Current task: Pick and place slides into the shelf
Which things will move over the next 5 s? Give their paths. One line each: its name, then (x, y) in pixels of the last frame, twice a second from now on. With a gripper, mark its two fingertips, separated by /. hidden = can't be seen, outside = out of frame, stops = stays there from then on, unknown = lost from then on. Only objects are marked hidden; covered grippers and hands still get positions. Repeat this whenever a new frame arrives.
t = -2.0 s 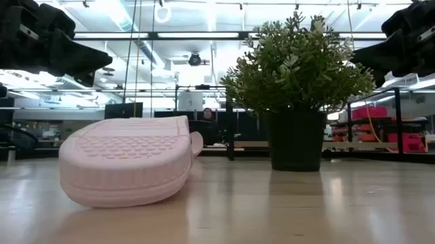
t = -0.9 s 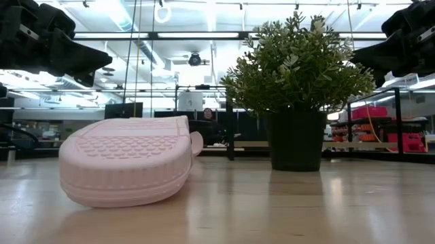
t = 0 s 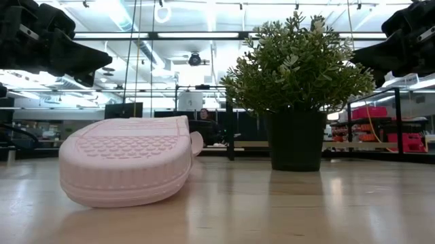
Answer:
robot's left gripper: (110, 60)/(106, 57) (109, 60)/(106, 57) (110, 61)/(106, 57) (110, 60)/(106, 57) (109, 60)/(106, 57) (110, 60)/(106, 57) (110, 60)/(106, 57) (110, 60)/(107, 58) (116, 47)/(114, 43) (119, 45)/(118, 41) (119, 45)/(119, 40)
robot's right gripper: (344, 57)/(343, 58) (344, 57)/(343, 58) (344, 57)/(343, 58) (344, 57)/(343, 58) (344, 57)/(343, 58) (344, 57)/(343, 58) (344, 57)/(343, 58) (344, 57)/(343, 58) (344, 53)/(343, 54) (338, 43)/(337, 45) (337, 41)/(336, 43)

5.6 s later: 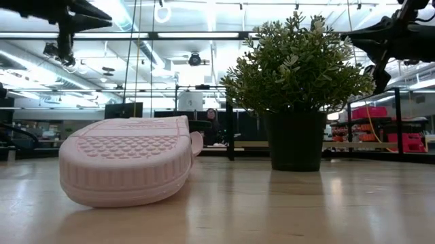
pink slide sandal: (152, 143) (152, 143) (152, 143) (152, 143) (152, 143) (152, 143) (152, 143) (152, 143) (152, 143) (146, 123) (153, 95)
robot's left gripper: (112, 26)/(113, 21) (109, 60)/(111, 58) (104, 86)/(110, 85) (107, 98)/(115, 96) (114, 108)/(121, 105) (115, 108)/(122, 105) (111, 113)/(118, 110) (108, 131)/(118, 127) (115, 133)/(122, 131) (114, 123)/(116, 121) (118, 62)/(119, 60)
robot's right gripper: (337, 35)/(337, 37) (339, 17)/(338, 19) outside outside outside/(311, 4) (308, 1)/(306, 14) (307, 1)/(304, 16) (306, 1)/(304, 15) (304, 4)/(302, 18) (304, 5)/(302, 18) outside/(296, 12)

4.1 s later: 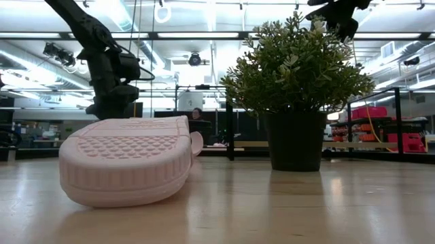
pink slide sandal: (152, 143) (144, 118) (159, 89) (188, 58) (212, 34) (213, 39) (213, 42) (213, 48) (218, 47) stops
robot's left gripper: (116, 133)/(120, 131) (110, 117)/(112, 116) (125, 47)/(126, 44) (151, 33)/(151, 31) (173, 37)/(173, 34) (173, 39)/(172, 36) (173, 39)/(173, 36) (176, 39)/(176, 37) (183, 39)/(183, 37) stops
robot's right gripper: (304, 5)/(302, 18) (304, 5)/(302, 18) outside/(295, 10) outside outside/(273, 10) (248, 19)/(246, 38) (236, 25)/(236, 35) (237, 32)/(237, 38) (238, 33)/(239, 47) (243, 36)/(245, 52) (249, 58)/(251, 67)

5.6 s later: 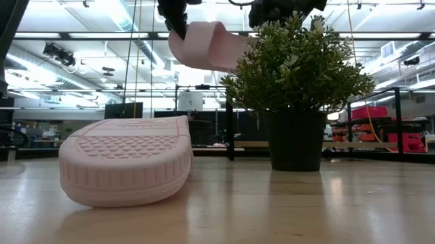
pink slide sandal: (220, 49) (221, 51) (221, 53) hidden hidden hidden hidden (254, 103) (253, 105) (252, 109) (251, 111)
robot's left gripper: (185, 41)/(185, 39) (186, 41)/(185, 39) (189, 41)/(189, 38) (185, 41)/(185, 38) (181, 21)/(186, 18) (187, 12)/(192, 8) (190, 9)/(196, 4) stops
robot's right gripper: (249, 56)/(250, 64) (246, 49)/(246, 59) (244, 56)/(245, 60) (252, 57)/(253, 61) (280, 56)/(283, 59) (288, 84)/(292, 89) (272, 90)/(274, 94) (260, 101)/(262, 106) (252, 104)/(254, 108) (253, 104)/(255, 109) (255, 107)/(257, 111)

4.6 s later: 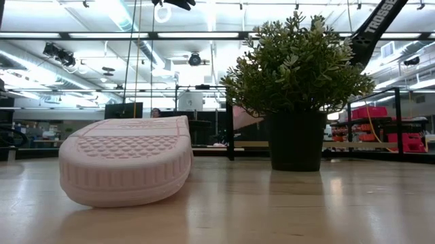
pink slide sandal: (251, 110) (251, 112) (250, 113) (250, 119) (249, 122) (249, 123) (248, 123) (247, 125) (247, 128) stops
robot's right gripper: (255, 108)/(257, 112) (255, 105)/(256, 110) (250, 110)/(251, 115) (249, 116)/(251, 121) (249, 115)/(252, 123) (247, 110)/(252, 122) (246, 107)/(251, 121) (244, 104)/(252, 122) (248, 107)/(258, 128) stops

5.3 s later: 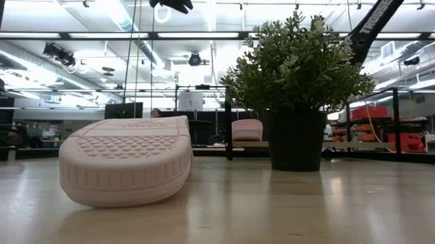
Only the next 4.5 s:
robot's left gripper: (187, 14)/(192, 9) (186, 32)/(191, 27) (202, 34)/(206, 27) (193, 48)/(196, 41) (167, 46)/(170, 39) (140, 59)/(141, 53) (134, 56)/(134, 50) (123, 49)/(123, 40) (121, 53)/(122, 42) (107, 62)/(107, 47)
robot's right gripper: (253, 94)/(262, 116) (280, 63)/(288, 86) (296, 38)/(303, 63) (298, 22)/(300, 50) outside/(275, 19) outside/(236, 24) (207, 29)/(216, 57) (199, 49)/(211, 71) (188, 50)/(201, 70) (183, 85)/(200, 101)

